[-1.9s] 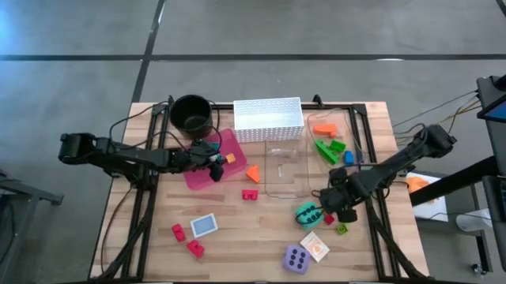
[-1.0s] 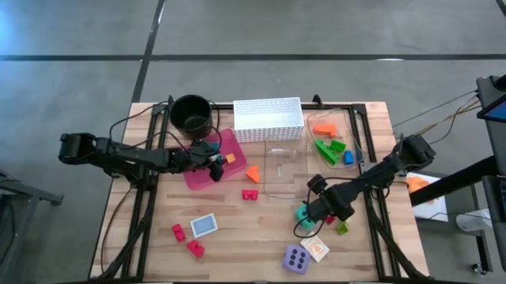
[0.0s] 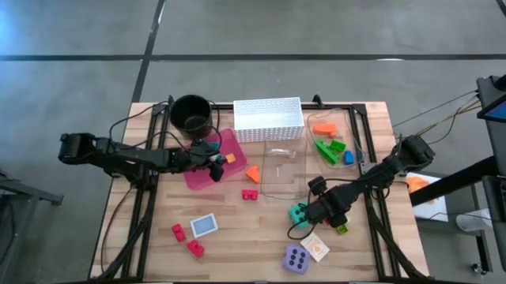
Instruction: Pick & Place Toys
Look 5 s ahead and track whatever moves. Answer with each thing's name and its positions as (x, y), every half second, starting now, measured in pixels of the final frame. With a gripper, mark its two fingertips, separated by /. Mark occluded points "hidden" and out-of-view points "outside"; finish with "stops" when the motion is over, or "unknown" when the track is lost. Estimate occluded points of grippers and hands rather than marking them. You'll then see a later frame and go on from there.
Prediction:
long orange toy brick: hidden hidden hidden hidden hidden hidden hidden hidden hidden (277, 195) (269, 184)
robot's left gripper: (220, 153)/(227, 160) (220, 153)/(227, 160) (220, 153)/(227, 160) (220, 153)/(227, 160) (220, 153)/(227, 161) (220, 153)/(227, 161) (220, 153)/(227, 161) (223, 151)/(229, 159) (232, 154)/(237, 163) (240, 164)/(242, 176) (246, 168)/(247, 182)
robot's right gripper: (325, 207)/(318, 194) (324, 208)/(317, 195) (322, 207)/(317, 198) (319, 209)/(315, 199) (325, 208)/(321, 198) (323, 206)/(320, 199) (322, 207)/(319, 200) (321, 207)/(318, 199) (310, 209)/(307, 201) (279, 201)/(277, 192) (262, 187)/(261, 178)

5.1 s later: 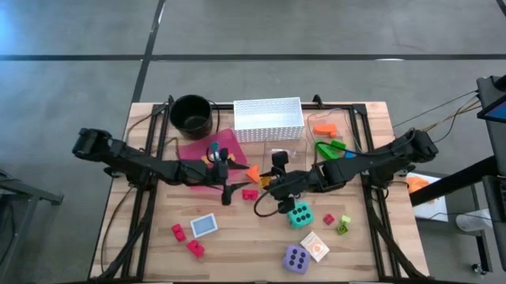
long orange toy brick: (267, 181) (263, 179) (263, 178) (262, 176) (261, 176) (261, 175) (259, 174) (257, 173) (255, 171) (243, 164) (230, 158)
robot's left gripper: (250, 169)/(251, 183) (269, 168)/(271, 182) (269, 170)/(270, 181) (269, 172)/(270, 180) (269, 172)/(270, 180) (269, 172)/(270, 179) (269, 172)/(270, 180) (269, 172)/(270, 179) (266, 167)/(268, 173) (254, 157)/(257, 164) (226, 148)/(230, 152)
robot's right gripper: (262, 185)/(261, 176) (259, 183)/(258, 174) (259, 182)/(258, 173) (259, 180)/(258, 170) (259, 180)/(258, 168) (258, 180)/(258, 167) (258, 183)/(257, 170) (257, 183)/(256, 170) (267, 179)/(265, 166) (280, 179)/(280, 166) (282, 182)/(282, 169)

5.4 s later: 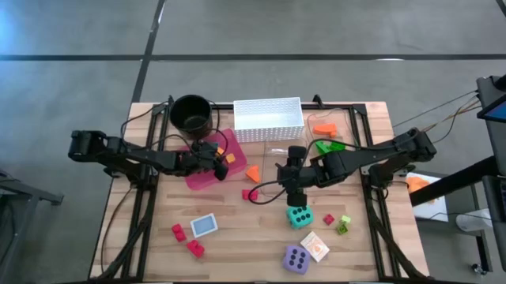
long orange toy brick: (220, 152) (225, 149) (229, 147) stops
robot's left gripper: (221, 153)/(225, 157) (218, 151)/(221, 155) (217, 144)/(224, 153) (234, 150)/(239, 162) (240, 175)/(242, 189) (242, 171)/(245, 185) stops
robot's right gripper: (282, 182)/(283, 169) (282, 182)/(283, 170) (282, 182)/(283, 170) (306, 189)/(306, 177) (311, 202)/(311, 190) (305, 198)/(305, 185) (303, 198)/(303, 186) (320, 215)/(321, 204) (326, 225)/(331, 216) (331, 221)/(337, 212) (337, 218)/(343, 209)

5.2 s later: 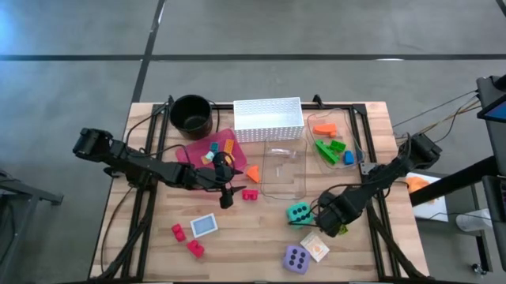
small red toy brick: hidden hidden hidden hidden hidden hidden hidden (316, 190) (304, 185) (292, 183) (287, 183)
robot's left gripper: (243, 174)/(246, 187) (243, 174)/(246, 187) (243, 174)/(246, 187) (243, 174)/(246, 187) (243, 174)/(246, 187) (243, 174)/(246, 187) (243, 174)/(246, 188) (247, 172)/(250, 186) (257, 171)/(260, 185) (282, 176)/(285, 192) (281, 177)/(284, 192)
robot's right gripper: (335, 218)/(342, 209) (335, 217)/(341, 209) (335, 217)/(341, 208) (327, 214)/(335, 206) (326, 212)/(334, 205) (329, 209)/(334, 205) (328, 208)/(332, 204) (322, 204)/(325, 199) (301, 185)/(303, 180) (288, 188)/(289, 181) (284, 187)/(286, 181)

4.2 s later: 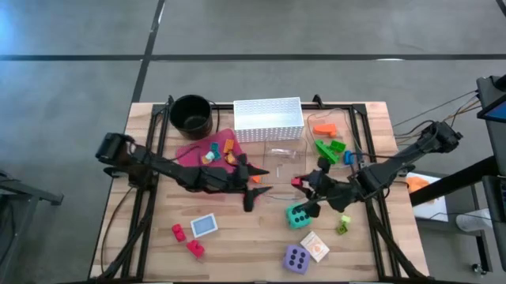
small red toy brick: (296, 181) (289, 185) (285, 181) (279, 184) stops
robot's left gripper: (269, 173)/(272, 188) (281, 178)/(284, 193) (283, 177)/(285, 192) (284, 179)/(285, 192) (284, 182)/(285, 191) stops
robot's right gripper: (293, 185)/(295, 179) (287, 188)/(289, 181) (282, 185)/(284, 178) (276, 186)/(277, 180) (277, 185)/(278, 178) (277, 185)/(278, 179) (276, 188)/(278, 181) (275, 189)/(276, 182) (276, 187)/(277, 180) stops

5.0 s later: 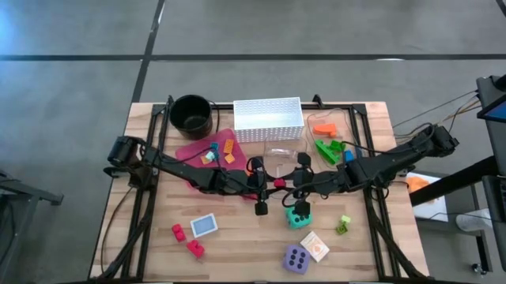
small red toy brick: (279, 183) (278, 183) (277, 182) (264, 171) (255, 164) hidden hidden hidden (220, 144) stops
robot's left gripper: (283, 182)/(284, 188) (282, 182)/(282, 188) (281, 181)/(282, 187) (277, 177)/(278, 183) (234, 152)/(237, 157) (211, 149)/(215, 154) (211, 150)/(215, 156) (216, 146)/(224, 155) (228, 169)/(232, 180) (238, 189)/(241, 201) (249, 189)/(252, 202)
robot's right gripper: (278, 187)/(279, 180) (280, 187)/(280, 180) (282, 187)/(282, 180) (286, 187)/(287, 180) (292, 187)/(292, 181) (287, 185)/(287, 178) (282, 185)/(283, 179) (291, 184)/(291, 177) (308, 195)/(308, 189) (307, 203)/(306, 197) (305, 203)/(304, 196)

